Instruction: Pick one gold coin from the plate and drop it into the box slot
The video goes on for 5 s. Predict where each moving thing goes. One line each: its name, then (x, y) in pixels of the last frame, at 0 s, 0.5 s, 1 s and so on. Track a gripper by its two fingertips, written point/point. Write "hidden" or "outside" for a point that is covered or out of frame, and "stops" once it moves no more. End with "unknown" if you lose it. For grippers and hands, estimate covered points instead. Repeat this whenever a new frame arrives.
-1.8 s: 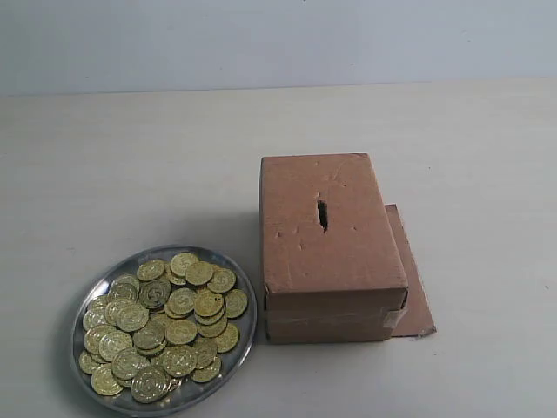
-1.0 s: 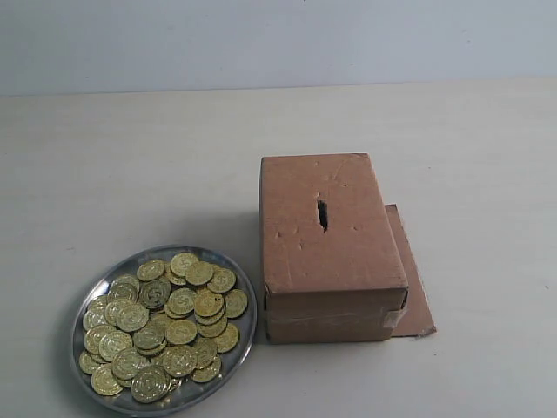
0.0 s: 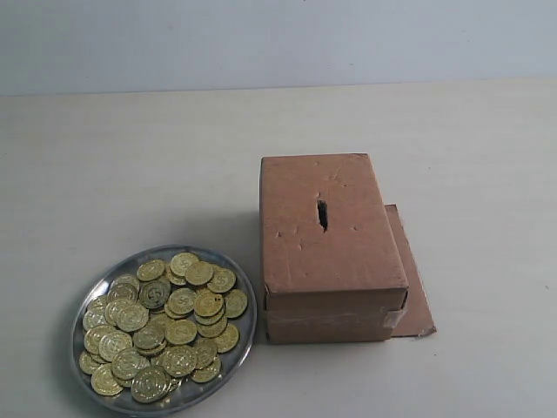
robot's left gripper: outside (49, 233)/(50, 234) (47, 224)/(48, 225) (47, 218)/(47, 219) (47, 200)/(48, 200) (92, 238)/(92, 238) (133, 300)/(133, 301) (147, 314)/(147, 314) (154, 358)/(154, 359) (152, 347)/(117, 377) (173, 358)/(135, 384)
robot's right gripper: outside outside outside outside outside (518, 206)/(518, 205) (479, 223)/(479, 223) (472, 216)/(472, 216) stops

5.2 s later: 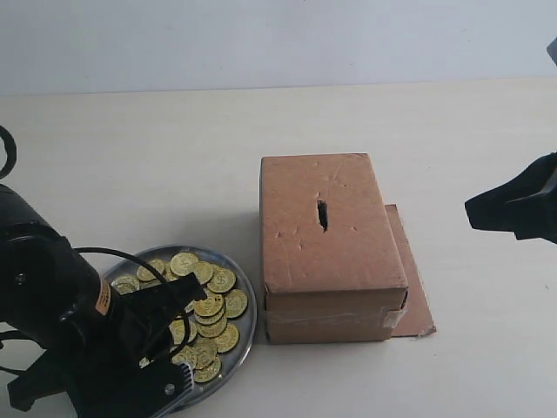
gold coin: hidden (150, 383) (148, 384) (146, 385) (146, 389) (144, 391) (142, 394) (140, 395) (164, 343) (194, 277) (213, 204)
round metal plate of coins: (164, 331) (164, 331) (164, 332) (163, 334) (156, 335) (154, 336) stops
robot's left gripper: (172, 357)/(134, 383) (170, 365)/(119, 392) (167, 369)/(115, 394) (166, 372)/(114, 395) (172, 385)/(119, 403) (172, 385)/(118, 403) (167, 387)/(115, 405) (163, 388)/(119, 403) (160, 387)/(116, 402) (198, 281)/(169, 322) (215, 165)/(215, 219)
robot's right gripper: (471, 215)/(471, 215) (471, 215)/(471, 215) (471, 215)/(471, 215) (471, 214)/(471, 214) (471, 213)/(471, 213) (471, 213)/(471, 213) (471, 213)/(471, 213) (471, 213)/(471, 213) (471, 213)/(471, 213) (425, 217)/(425, 216) (361, 181)/(361, 181)

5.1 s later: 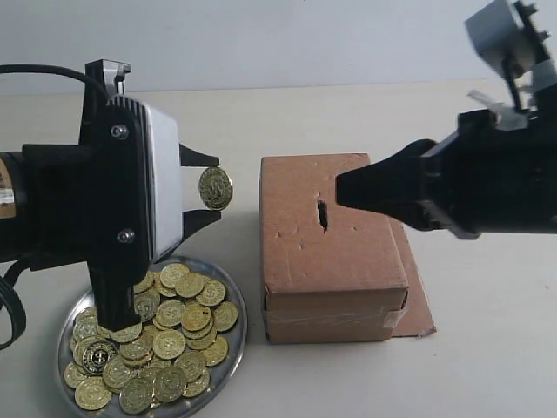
gold coin: (215, 188) (206, 212) (211, 203) (216, 194) (221, 185) (283, 170) (330, 185) (319, 206) hidden hidden hidden
robot's left gripper: (214, 161)/(216, 216) (206, 186)/(204, 239) (209, 175)/(210, 229) (211, 169)/(213, 223) (209, 160)/(211, 239) (136, 139)/(159, 220) (86, 178)/(103, 252) (77, 196)/(91, 271) (77, 196)/(91, 271) (77, 196)/(91, 271) (76, 204)/(87, 258)
robot's right gripper: (338, 189)/(338, 189) (252, 163)/(263, 165) (213, 193)/(246, 199) (183, 192)/(211, 194) (211, 180)/(212, 180) (267, 167)/(268, 167) (323, 187)/(324, 187) (314, 203)/(315, 203) (319, 204)/(320, 204) (321, 209)/(322, 209) (318, 194)/(336, 192)

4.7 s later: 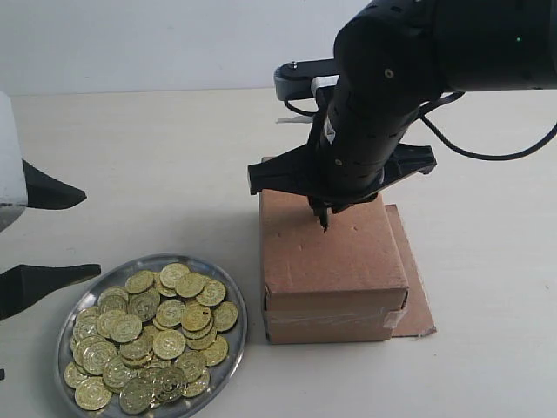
robot's left gripper: (77, 196)/(91, 271) (54, 207)/(54, 209) outside (13, 281)/(13, 281) (15, 284)/(15, 285) (23, 307)/(24, 307) stops
robot's right gripper: (315, 210)/(330, 208) (374, 52)/(374, 52) outside outside outside (553, 264)/(554, 264) (553, 265)/(553, 265) outside outside outside outside

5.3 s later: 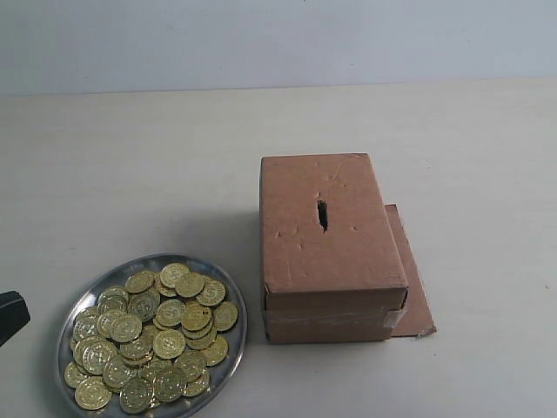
robot's left gripper: (23, 308)/(24, 308) (23, 308)/(24, 308) (23, 308)/(24, 308) outside outside outside stops

